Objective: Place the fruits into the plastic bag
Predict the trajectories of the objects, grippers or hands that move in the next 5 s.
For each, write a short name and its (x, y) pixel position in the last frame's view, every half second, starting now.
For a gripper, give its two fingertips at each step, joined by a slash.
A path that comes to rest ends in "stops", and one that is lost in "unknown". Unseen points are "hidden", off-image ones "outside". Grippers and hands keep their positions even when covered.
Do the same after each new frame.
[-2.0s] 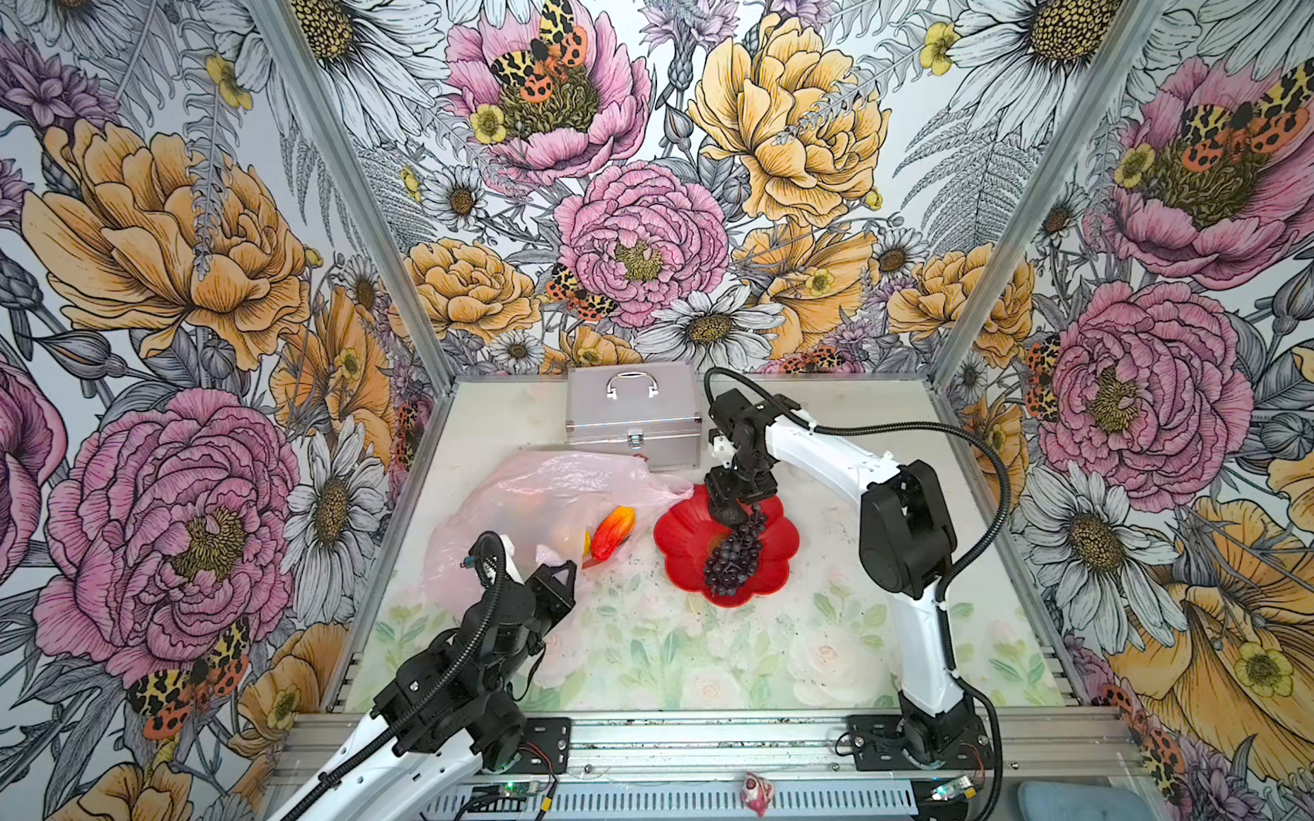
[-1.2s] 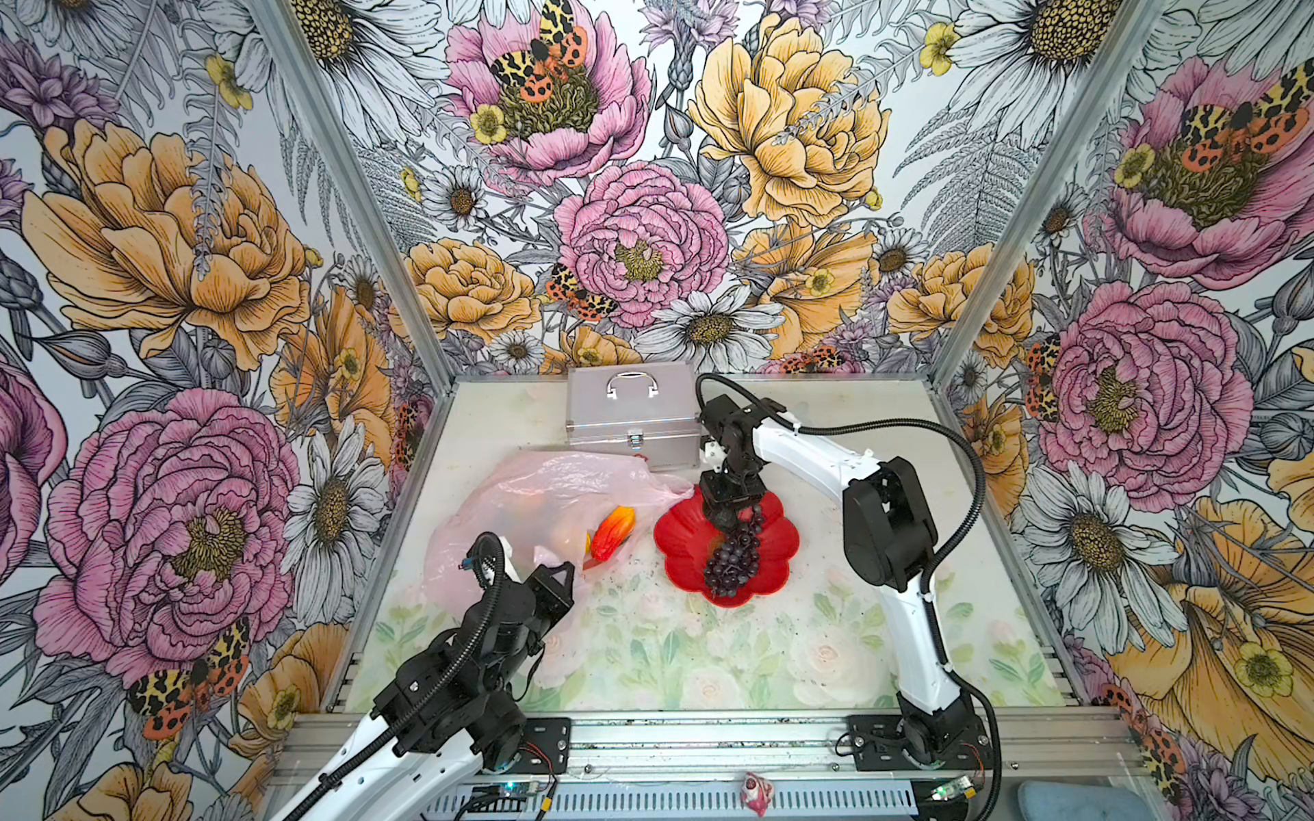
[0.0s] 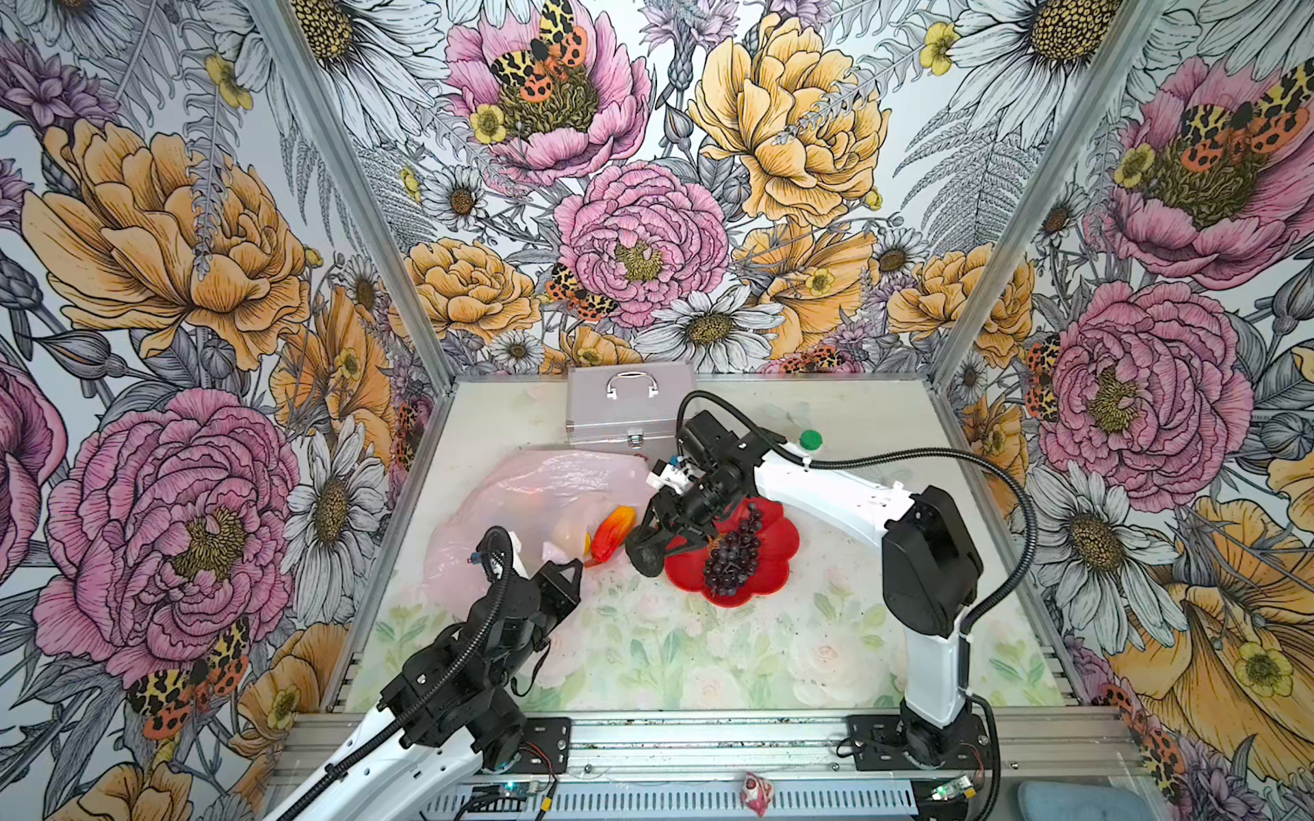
dark purple grape bunch: (733, 556) (733, 556) (733, 556) (733, 556) (733, 556) (733, 556) (731, 556) (727, 556) (726, 555) (729, 551) (717, 535)
dark avocado: (647, 554) (604, 538) (573, 536) hidden hidden hidden hidden hidden hidden hidden hidden
robot's right gripper: (637, 545)/(658, 553) (590, 548)/(612, 555) (536, 547)/(563, 556) (528, 543)/(567, 558) (607, 525)/(651, 536) (726, 521)/(772, 543) (721, 543)/(766, 563) (702, 550)/(739, 565) (705, 551)/(723, 558) (717, 544)/(729, 548) (707, 523)/(717, 527)

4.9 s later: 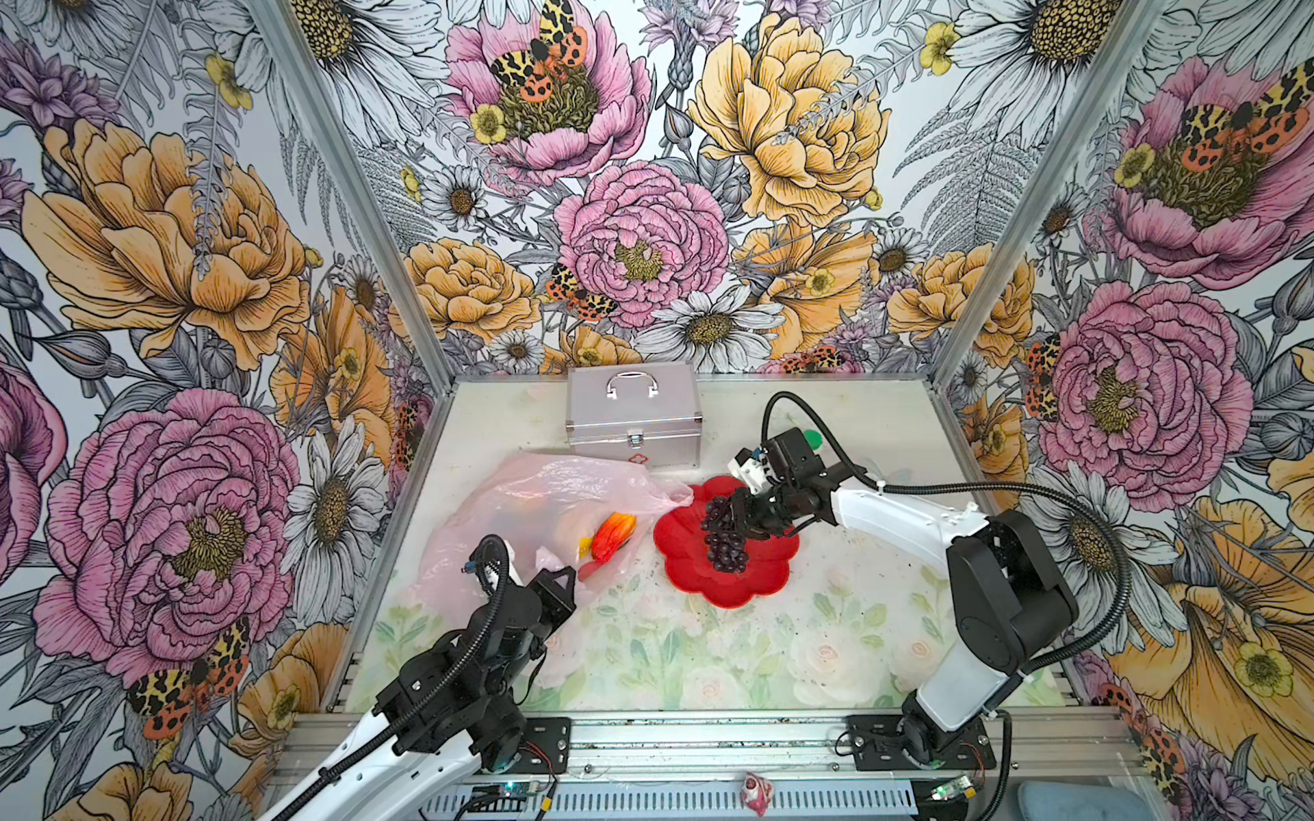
dark purple grape bunch: (725, 536) (695, 531) (665, 532) (629, 566) (615, 560) (604, 522) (601, 505) (591, 523) (582, 528) (559, 521) (553, 524)
yellow lemon: (579, 544) (579, 544) (579, 543) (579, 540) (577, 525) hidden hidden (581, 571) hidden (583, 556) (582, 556)
robot's left gripper: (572, 571)/(572, 571) (577, 570)/(578, 569) (578, 569)/(579, 568) (580, 568)/(581, 568) (622, 575)/(622, 575) (641, 592)/(642, 592) (630, 591)/(630, 591) (562, 559)/(563, 559) (589, 540)/(590, 540) (591, 531)/(592, 531) (574, 536)/(575, 536)
robot's right gripper: (710, 528)/(721, 532) (699, 519)/(706, 523) (648, 526)/(653, 528) (613, 562)/(620, 566) (586, 561)/(593, 565) (567, 531)/(573, 536) (568, 507)/(575, 513) (568, 498)/(576, 504) (545, 541)/(555, 547) (490, 512)/(514, 530) (507, 523)/(541, 547)

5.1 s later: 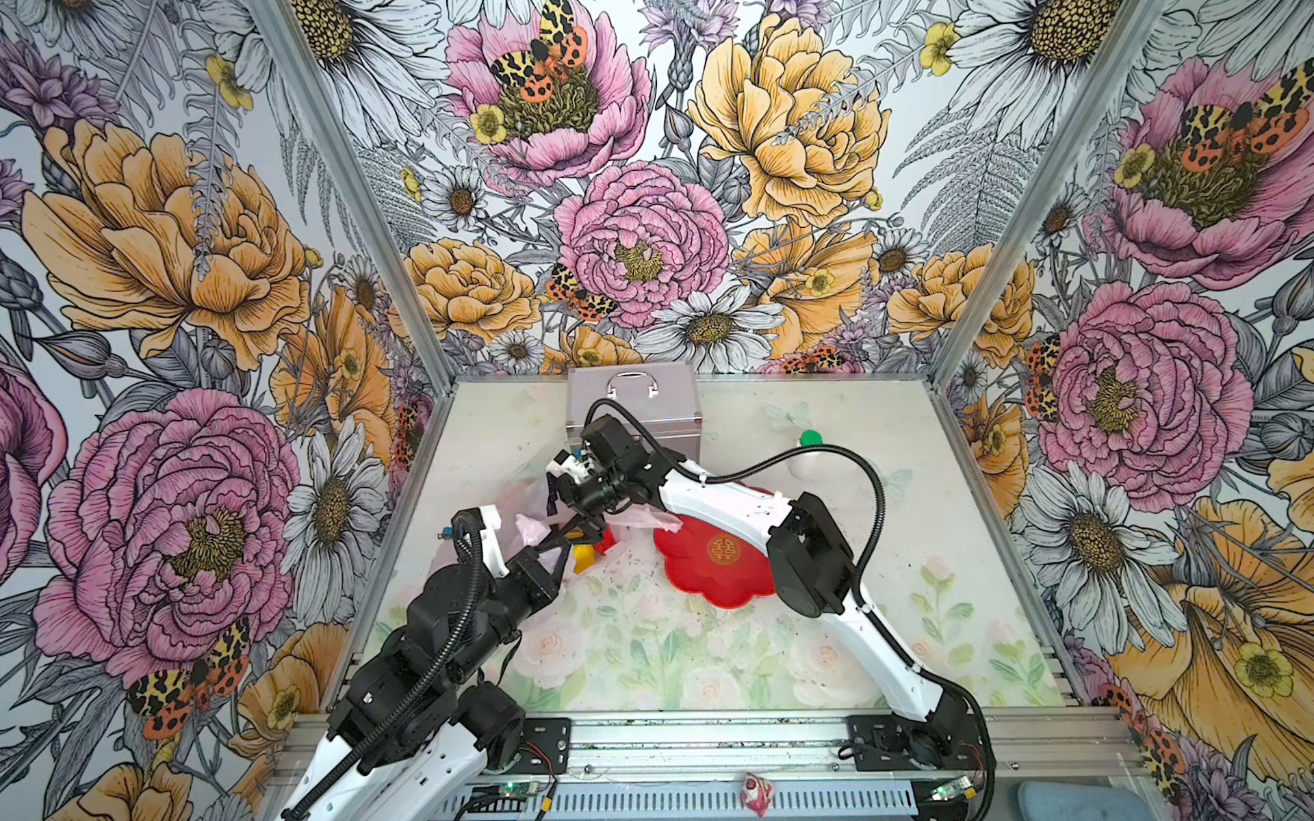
pink plastic bag: (530, 548) (534, 550) (536, 552) (540, 554) (537, 554) (536, 537) (555, 528) (570, 543) (575, 526) (579, 510) (595, 492)
dark purple grape bunch: (554, 525) hidden hidden hidden hidden (535, 565) (538, 556) hidden hidden hidden hidden
red-orange mango: (597, 540) (593, 534) (588, 535) (578, 544) (578, 542) (588, 538) (597, 548) (600, 553) (603, 530) (605, 506) (621, 487)
yellow lemon: (581, 556) (571, 554) (568, 553) (565, 552) (564, 551) (569, 545) (579, 540) hidden hidden (593, 515) (608, 506)
robot's left gripper: (567, 542)/(568, 542) (533, 556)/(533, 555) (529, 556)/(529, 556) (528, 554)/(529, 553) (523, 559)/(523, 559) (488, 562)/(489, 561) (460, 510)/(461, 509) (460, 492)/(461, 492) (501, 479)/(501, 478) (538, 436)/(539, 435) (555, 424)/(558, 423)
robot's right gripper: (518, 518)/(552, 541) (539, 505)/(575, 521) (593, 502)/(630, 486) (663, 556)/(693, 516) (655, 563)/(673, 534) (650, 492)/(651, 491) (606, 400)/(606, 400) (601, 408)/(602, 408) (616, 407)/(617, 407) (636, 399)/(637, 399) (653, 383)/(654, 383)

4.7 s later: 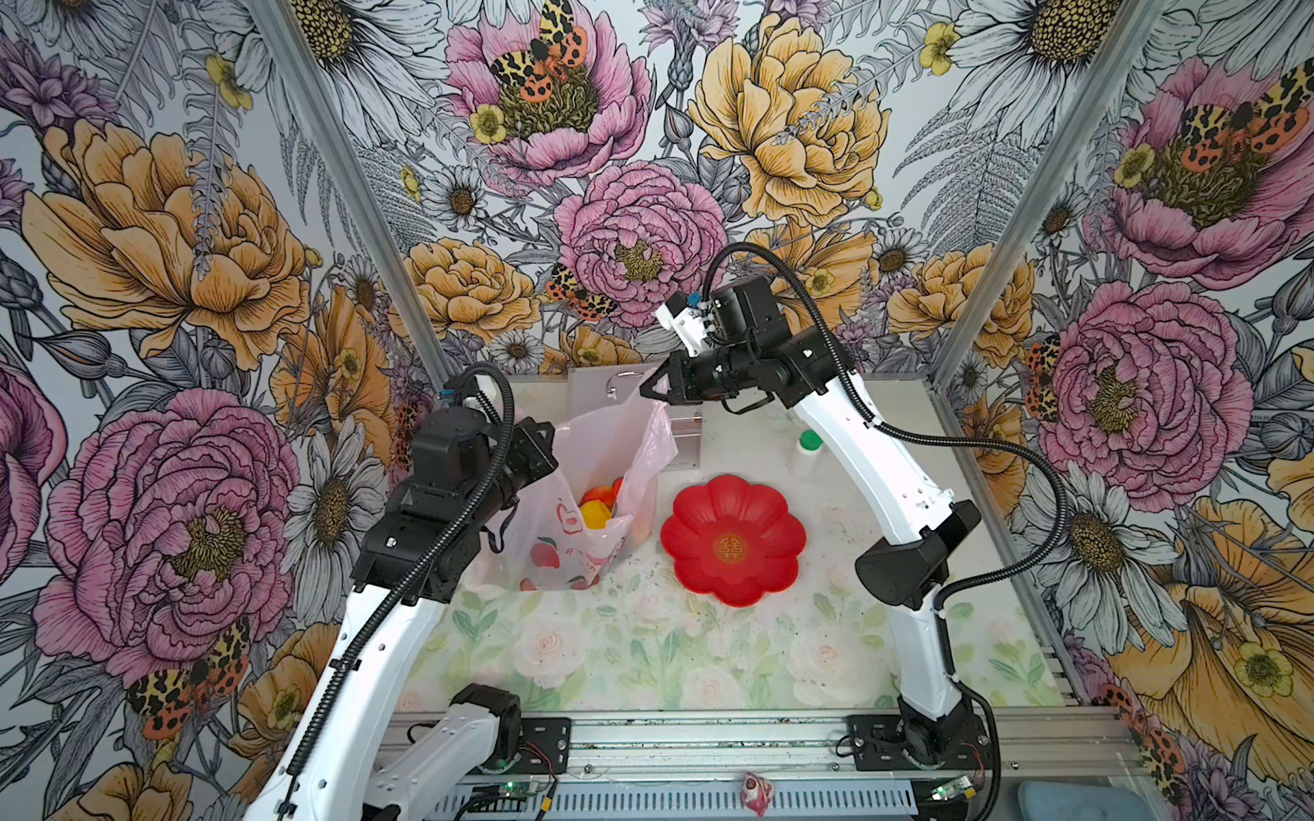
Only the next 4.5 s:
pink plastic bag: (581, 503) (605, 484) (638, 461) (646, 454) stops
red-orange mango: (606, 497) (631, 481) (671, 465) (681, 463) stops
yellow lemon: (593, 515) (617, 500) (653, 485) stops
robot's left gripper: (550, 428)/(551, 427) (559, 421)/(562, 419) (597, 411)/(600, 410) (517, 424)/(565, 397) (440, 481)/(487, 440) (425, 548)/(467, 502) (417, 535)/(465, 497) (450, 516)/(501, 492) (483, 490)/(535, 478) (481, 484)/(532, 472)
robot's right gripper: (643, 391)/(644, 391) (671, 373)/(672, 373) (721, 369)/(722, 370) (722, 379)/(755, 383) (840, 368)/(885, 382) (856, 474)/(901, 488) (867, 475)/(912, 485) (866, 477)/(912, 483) (855, 475)/(904, 479) (853, 477)/(904, 481)

